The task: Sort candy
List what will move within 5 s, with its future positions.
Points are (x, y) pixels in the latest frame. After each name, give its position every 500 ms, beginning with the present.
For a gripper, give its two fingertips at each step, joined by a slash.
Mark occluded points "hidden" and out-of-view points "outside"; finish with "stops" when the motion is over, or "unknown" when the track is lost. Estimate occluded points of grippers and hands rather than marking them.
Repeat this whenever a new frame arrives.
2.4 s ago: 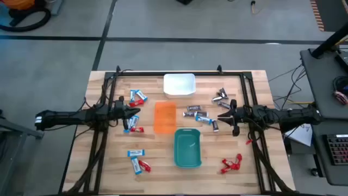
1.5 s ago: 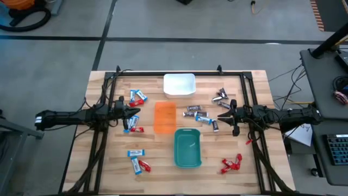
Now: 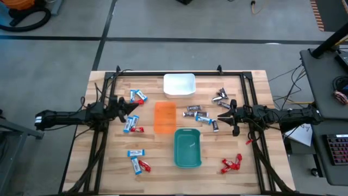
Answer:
robot's left gripper: (139, 104)/(139, 104) (139, 110)/(139, 110) (143, 113)/(143, 113) (143, 111)/(143, 111) (149, 110)/(149, 110) stops
robot's right gripper: (217, 120)/(217, 118) (217, 115)/(217, 114) (218, 112)/(218, 111) (216, 108)/(216, 107) (211, 110)/(211, 109) (211, 117)/(211, 114) (207, 123)/(209, 117) (207, 125)/(208, 118) (208, 121)/(208, 121) (206, 120)/(206, 120) (201, 117)/(201, 117)

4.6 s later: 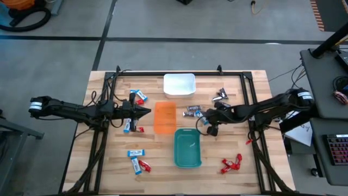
blue candy bar: (202, 118) (202, 118) (202, 118) (200, 117) (201, 117) (202, 115) (200, 116) (188, 131) (188, 144) (188, 144) (188, 147)
robot's left gripper: (151, 111)/(151, 111) (151, 111)/(151, 111) (151, 110)/(151, 110) (151, 110)/(151, 110) (151, 110)/(151, 110) (151, 110)/(151, 110) (151, 110)/(151, 110) (151, 110)/(151, 110) (151, 110)/(151, 110) (151, 110)/(151, 110) (151, 118)/(151, 118)
robot's right gripper: (206, 119)/(206, 119) (202, 117)/(202, 116) (203, 120)/(205, 114) (200, 122)/(202, 116) (201, 120)/(202, 118) (201, 116)/(202, 115) (197, 118)/(198, 116) (189, 133)/(189, 131) (188, 144)/(188, 143) stops

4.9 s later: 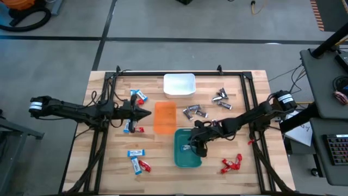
red candy bar: (137, 130) (137, 130) (137, 130) hidden hidden hidden (160, 124) (165, 114) (166, 111) (167, 114) (167, 114)
robot's left gripper: (151, 114)/(151, 114) (141, 127)/(141, 127) (134, 133)/(134, 134) (136, 126)/(137, 132) (136, 128)/(136, 132) (138, 130)/(138, 131) (157, 126)/(157, 127) (166, 113)/(166, 114) (165, 111)/(165, 112) (165, 109)/(165, 113) (170, 115)/(169, 119)
robot's right gripper: (188, 144)/(188, 140) (198, 139)/(198, 136) (202, 136)/(202, 132) (202, 136)/(203, 130) (203, 136)/(203, 130) (203, 135)/(203, 130) (203, 135)/(203, 130) (203, 135)/(203, 130) (203, 135)/(204, 130) (210, 128)/(213, 125) (217, 124)/(221, 121)

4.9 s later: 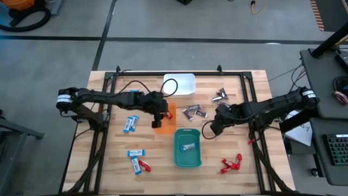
robot's left gripper: (168, 113)/(168, 117) (167, 122)/(166, 125) (160, 121)/(160, 125) (158, 121)/(158, 125) stops

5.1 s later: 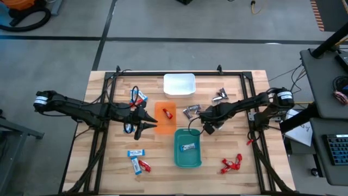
brown and silver candy bar: (217, 124) (205, 103) hidden hidden hidden (182, 84) stops
robot's left gripper: (157, 122)/(157, 126) (157, 121)/(157, 124) (147, 119)/(147, 121) (134, 120)/(135, 122) (133, 121)/(135, 123) (130, 121)/(135, 125) (130, 119)/(135, 124) (131, 121)/(136, 125) (132, 122)/(135, 124) (134, 124)/(135, 125) (136, 125)/(136, 125)
robot's right gripper: (216, 122)/(216, 122) (203, 104)/(204, 104) (186, 88)/(186, 87) (185, 80)/(185, 80) (183, 81)/(185, 79) (183, 82)/(187, 77) (184, 83)/(187, 78) stops

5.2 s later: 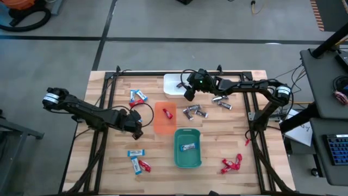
robot's left gripper: (136, 124)/(136, 125) (131, 122)/(134, 125) (124, 121)/(128, 125) (123, 121)/(128, 125) (124, 123)/(127, 125) (128, 123)/(129, 124) (130, 123)/(130, 123) (136, 120)/(138, 125) (131, 120)/(134, 124) stops
robot's right gripper: (184, 85)/(187, 80) (185, 88)/(187, 83) (185, 88)/(187, 83) (184, 89)/(187, 84) (183, 90)/(186, 85) stops

